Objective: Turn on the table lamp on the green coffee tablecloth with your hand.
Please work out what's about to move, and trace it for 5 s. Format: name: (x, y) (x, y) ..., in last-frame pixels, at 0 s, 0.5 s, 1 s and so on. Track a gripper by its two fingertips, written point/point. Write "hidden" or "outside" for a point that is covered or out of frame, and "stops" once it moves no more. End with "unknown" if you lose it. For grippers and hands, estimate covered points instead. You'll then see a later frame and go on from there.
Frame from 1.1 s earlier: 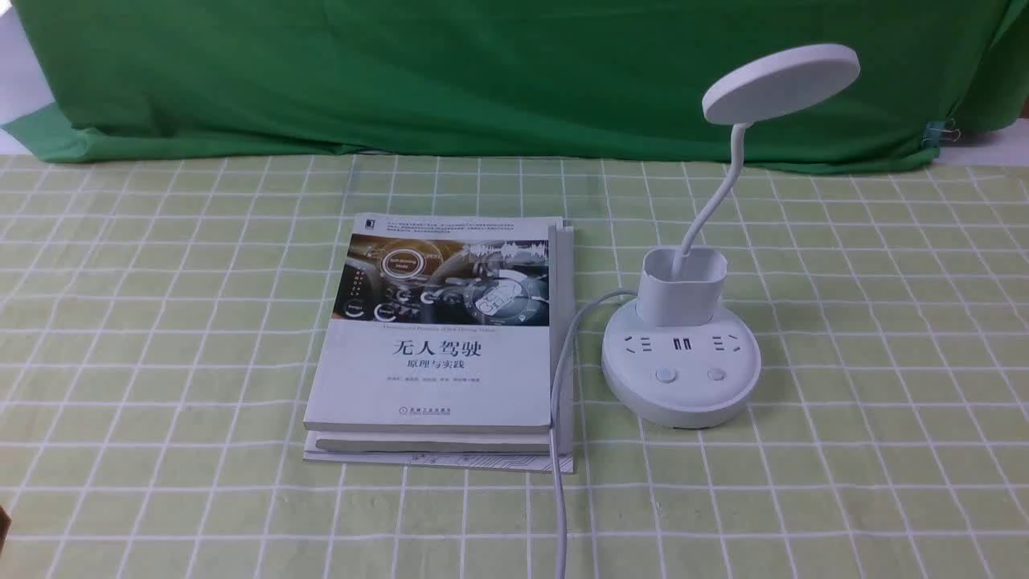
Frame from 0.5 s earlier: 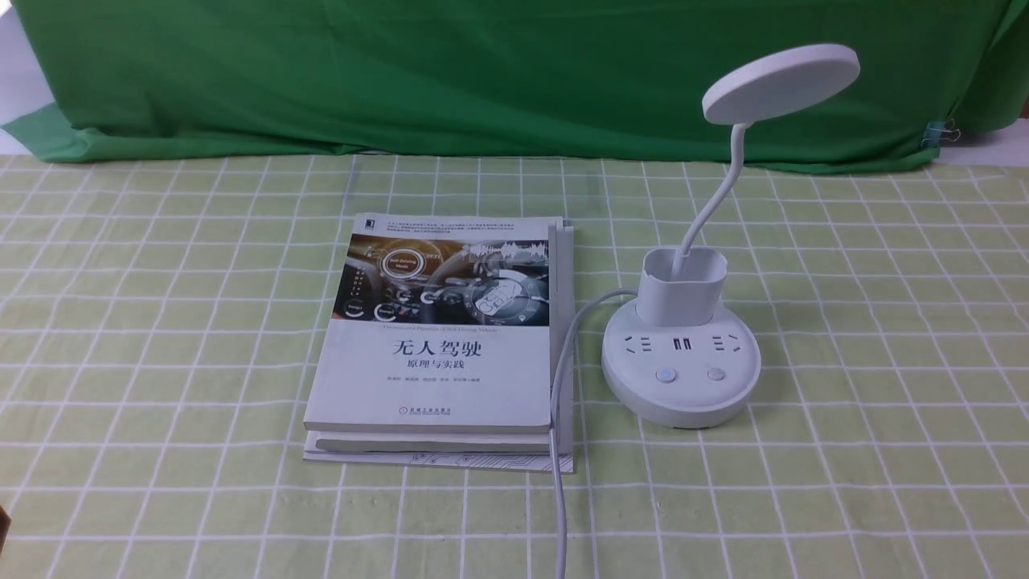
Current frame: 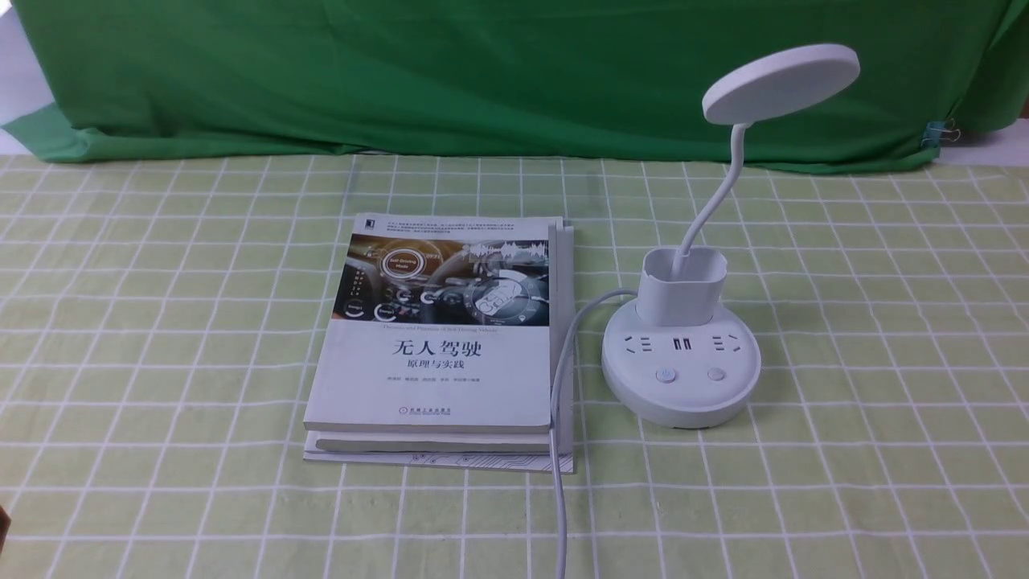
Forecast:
robot's right gripper: outside outside outside (1014, 487)/(1025, 485) (854, 444)/(861, 441) (736, 363)/(740, 362) (721, 343)/(724, 342) (715, 350)/(718, 349) (725, 343)/(728, 342) (715, 366)/(718, 365) (735, 366)/(738, 364)

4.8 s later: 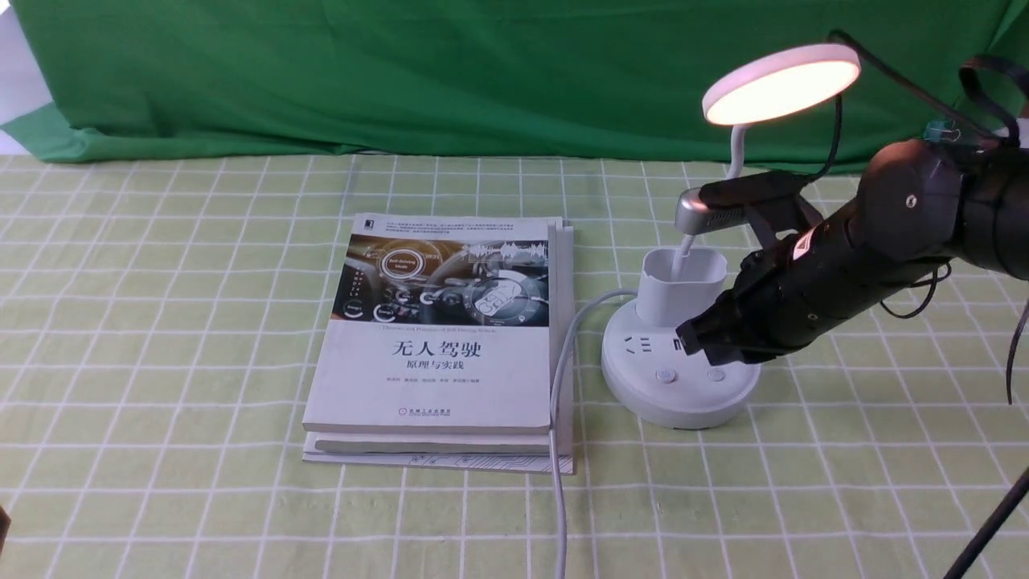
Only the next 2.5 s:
robot's right gripper: (718, 345)/(722, 344) (806, 432)/(810, 430) (875, 369)/(882, 367) outside outside outside

